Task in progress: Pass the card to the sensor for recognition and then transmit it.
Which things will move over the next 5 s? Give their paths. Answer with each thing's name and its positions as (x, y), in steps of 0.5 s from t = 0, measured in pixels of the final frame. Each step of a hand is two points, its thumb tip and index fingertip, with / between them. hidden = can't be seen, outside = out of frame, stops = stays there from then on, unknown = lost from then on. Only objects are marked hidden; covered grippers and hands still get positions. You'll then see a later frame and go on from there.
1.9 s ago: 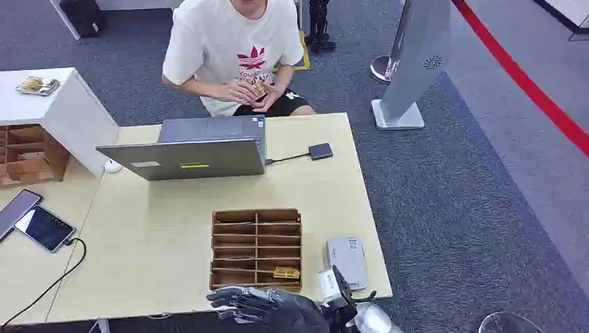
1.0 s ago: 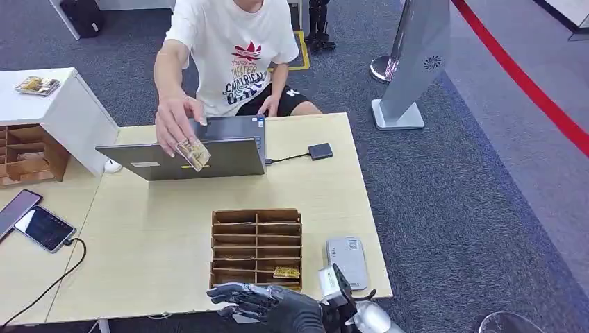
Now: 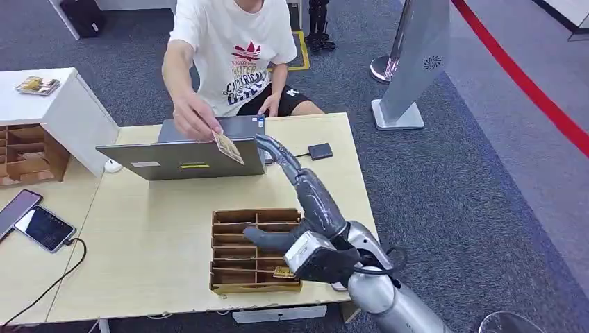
yellow printed card: (228, 147) (236, 137) (237, 149) (242, 152) (243, 148) (245, 143) (247, 142) (271, 129) (329, 153) (344, 166) (356, 203)
robot hand: (245, 232)/(255, 138) (240, 188)/(260, 100) (241, 179)/(257, 96) (236, 166)/(248, 90) (243, 154)/(250, 104) (251, 142)/(253, 119) (256, 139)/(257, 123) (284, 128)/(284, 114) (345, 155)/(345, 143) (360, 169)/(358, 157) (368, 202)/(367, 191)
human hand on the left: (220, 130)/(214, 137) (222, 123)/(217, 132) (225, 133)/(218, 137) (230, 138)/(226, 143) (226, 137)/(219, 142) (223, 135)/(212, 141) (171, 127)/(162, 130) (132, 132)/(123, 134) (133, 143)/(113, 143) stops

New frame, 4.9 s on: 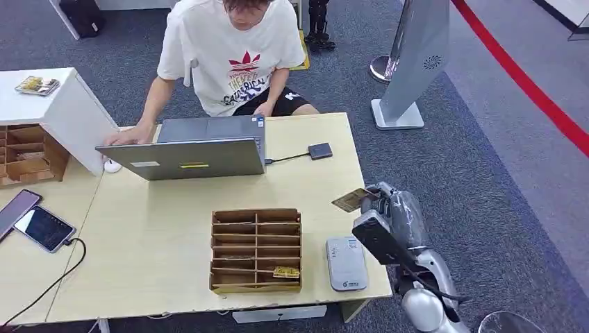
yellow printed card: (355, 200) (359, 216) (372, 209) (374, 207) (363, 219) (352, 230) (341, 242) (341, 247) (341, 251) (341, 253) (345, 257)
robot hand: (367, 200)/(367, 189) (371, 212)/(368, 201) (385, 204)/(379, 192) (388, 201)/(379, 190) (374, 211)/(364, 202) (359, 221)/(350, 215) (344, 232)/(335, 227) (345, 236)/(335, 232) (345, 241)/(335, 236) (344, 245)/(334, 239) (347, 248)/(337, 243)

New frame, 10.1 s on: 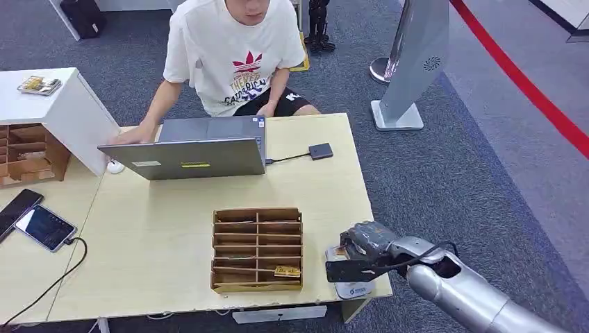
yellow printed card: (349, 258) (349, 258) (349, 258) (349, 258) (349, 258) (342, 247) (338, 218) (331, 192) (302, 165) (256, 114) (245, 100)
robot hand: (351, 248)/(342, 244) (351, 248)/(342, 244) (351, 248)/(342, 244) (351, 248)/(342, 244) (351, 248)/(342, 244) (347, 235)/(340, 230) (348, 205)/(340, 199) (344, 178)/(337, 171) (317, 148)/(309, 142) (268, 100)/(260, 94) (255, 83)/(250, 70)
human hand on the left: (133, 143)/(113, 145) (133, 143)/(113, 145) (133, 143)/(111, 145) (133, 143)/(112, 145) (133, 143)/(112, 145) (133, 143)/(112, 145) (133, 143)/(112, 145) (133, 143)/(112, 145) (134, 143)/(114, 145) (148, 98)/(130, 102) (214, 89)/(214, 116)

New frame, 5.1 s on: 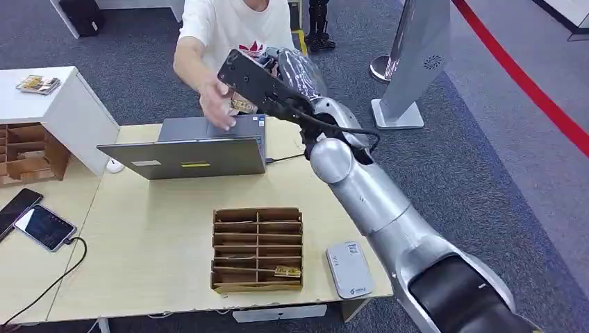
robot hand: (254, 81)/(250, 66) (239, 124)/(237, 82) (223, 168)/(224, 99) (208, 212)/(211, 115) (227, 215)/(221, 195) (234, 226)/(230, 211) (248, 224)/(243, 211) (256, 225)/(247, 197) (260, 225)/(251, 199) (264, 227)/(255, 201) (268, 228)/(259, 202)
human hand on the left: (230, 90)/(234, 122) (241, 94)/(245, 119) (252, 99)/(256, 116) (262, 103)/(268, 112) (261, 108)/(265, 115) (253, 111)/(255, 118) (248, 112)/(249, 119) (243, 113)/(241, 119) (240, 113)/(236, 119) stops
human hand on the right: (262, 113)/(270, 119) (265, 110)/(270, 117) (267, 107)/(271, 116) (270, 104)/(271, 115) (271, 106)/(274, 116) (270, 110)/(274, 118) (271, 111)/(277, 118) (268, 113)/(275, 118) stops

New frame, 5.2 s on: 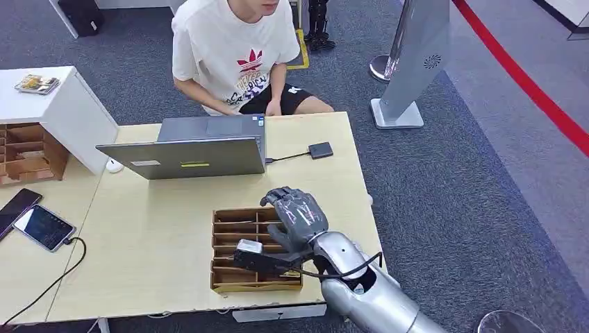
brown divided organizer box: (256, 251) (256, 251) (257, 251) (259, 256) (260, 258) (260, 254) (262, 235) stops
yellow printed card: (278, 223) (278, 223) (278, 223) (280, 221) (281, 220) (281, 214) (284, 190) (294, 178) (286, 159) (279, 141) (267, 116)
robot hand: (270, 227)/(261, 203) (274, 231)/(267, 206) (280, 231)/(274, 211) (284, 225)/(279, 215) (284, 224)/(280, 215) (284, 218)/(281, 210) (292, 195)/(292, 185) (305, 183)/(305, 174) (298, 165)/(299, 156) (291, 147)/(292, 139) (279, 122)/(281, 113)

